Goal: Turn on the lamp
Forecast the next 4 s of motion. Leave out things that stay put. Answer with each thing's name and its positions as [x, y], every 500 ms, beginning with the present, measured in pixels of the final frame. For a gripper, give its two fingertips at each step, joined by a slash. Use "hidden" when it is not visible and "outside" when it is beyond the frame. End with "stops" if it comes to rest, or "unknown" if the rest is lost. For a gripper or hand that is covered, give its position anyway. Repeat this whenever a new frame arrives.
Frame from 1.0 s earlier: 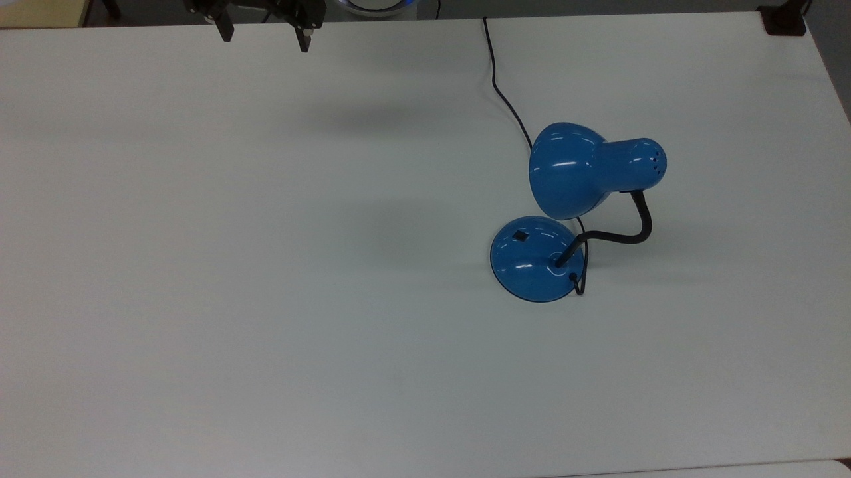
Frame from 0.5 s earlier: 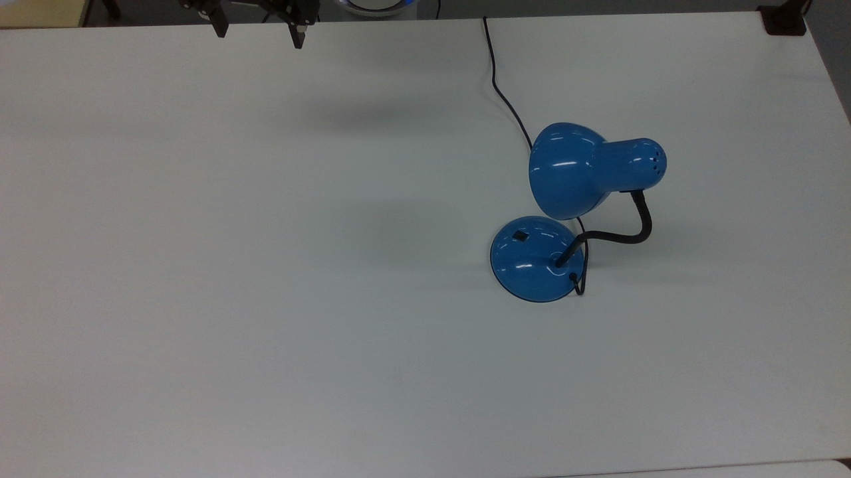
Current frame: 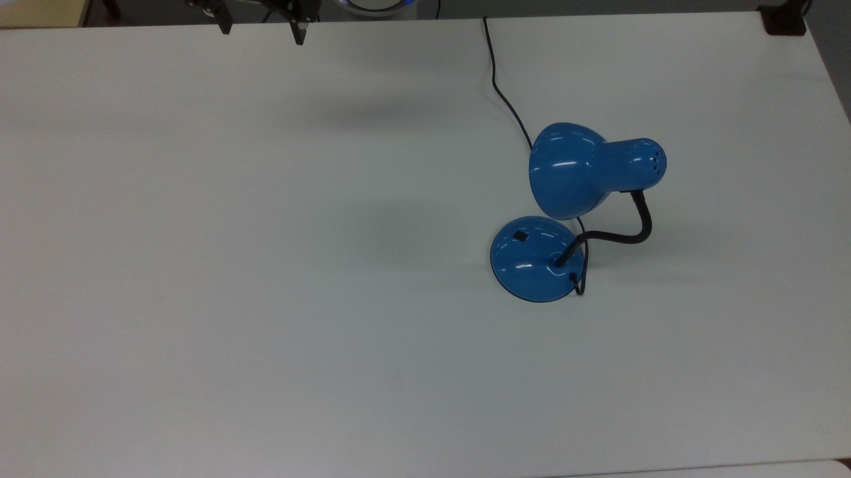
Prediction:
gripper: [235, 33]/[300, 44] [285, 47]/[295, 46] [379, 128]/[380, 127] [470, 198]/[471, 198] [510, 219]/[510, 219] [525, 236]/[525, 236] [529, 242]/[530, 242] [494, 230]/[495, 230] [346, 96]/[350, 96]

